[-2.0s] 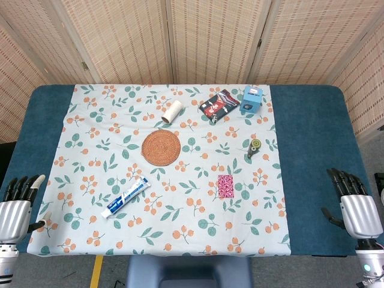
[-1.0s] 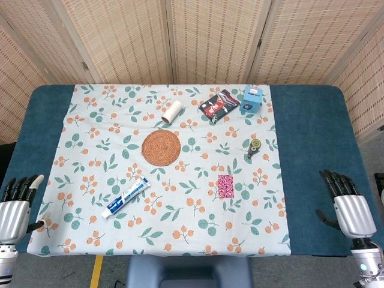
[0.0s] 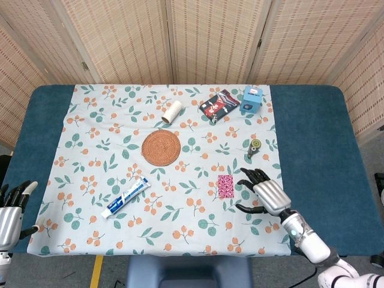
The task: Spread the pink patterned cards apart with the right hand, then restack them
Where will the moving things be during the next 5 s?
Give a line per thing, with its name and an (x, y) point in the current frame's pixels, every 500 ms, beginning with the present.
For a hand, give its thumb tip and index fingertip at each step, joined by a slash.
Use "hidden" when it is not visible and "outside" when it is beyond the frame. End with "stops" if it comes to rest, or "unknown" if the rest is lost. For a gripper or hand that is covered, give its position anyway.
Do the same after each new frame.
pink patterned card: (226, 186) (226, 186) (225, 186) (235, 184) (247, 184) stops
pink patterned card: (226, 186) (226, 186) (226, 186) (228, 186) (229, 185) (229, 185) (229, 185) (232, 195) (236, 208) (236, 208) (237, 212)
right robot hand: (236, 205)/(237, 183) (224, 204)/(227, 185) (216, 203)/(221, 185) (226, 201)/(231, 184) (247, 200)/(254, 182) (232, 196)/(238, 178) (224, 195)/(230, 178) (226, 206)/(230, 187) (232, 218)/(237, 198) (230, 212)/(234, 193) (231, 219)/(235, 199)

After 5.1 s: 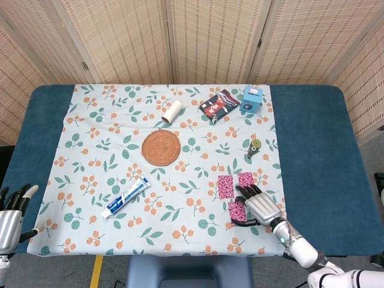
pink patterned card: (226, 187) (226, 187) (226, 187) (226, 187) (226, 187) (226, 187) (226, 187) (226, 187) (226, 187) (226, 186) (234, 185)
right robot hand: (231, 220)/(235, 200) (240, 212)/(244, 189) (241, 203)/(242, 178) (235, 199)/(234, 173) (228, 198)/(227, 173) (226, 198)/(224, 173) (226, 199)/(224, 173) (227, 199)/(224, 173) (229, 198)/(224, 173) (229, 198)/(224, 173) (238, 197)/(233, 172)

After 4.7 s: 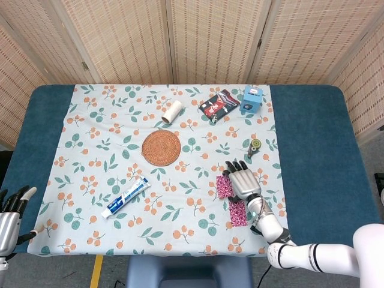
pink patterned card: (224, 186) (241, 185) (248, 184) stops
right robot hand: (228, 197)/(223, 173) (244, 196)/(240, 172) (251, 196)/(247, 172) (249, 195)/(245, 170) (250, 195)/(245, 169) (249, 205)/(241, 177) (245, 221)/(236, 193) (242, 228)/(233, 200) stops

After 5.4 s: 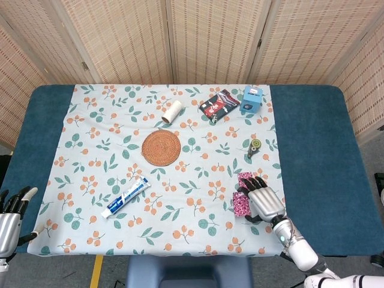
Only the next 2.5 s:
pink patterned card: (242, 204) (249, 190) (249, 183) stops
right robot hand: (245, 217)/(238, 190) (252, 202)/(245, 177) (252, 195)/(245, 171) stops

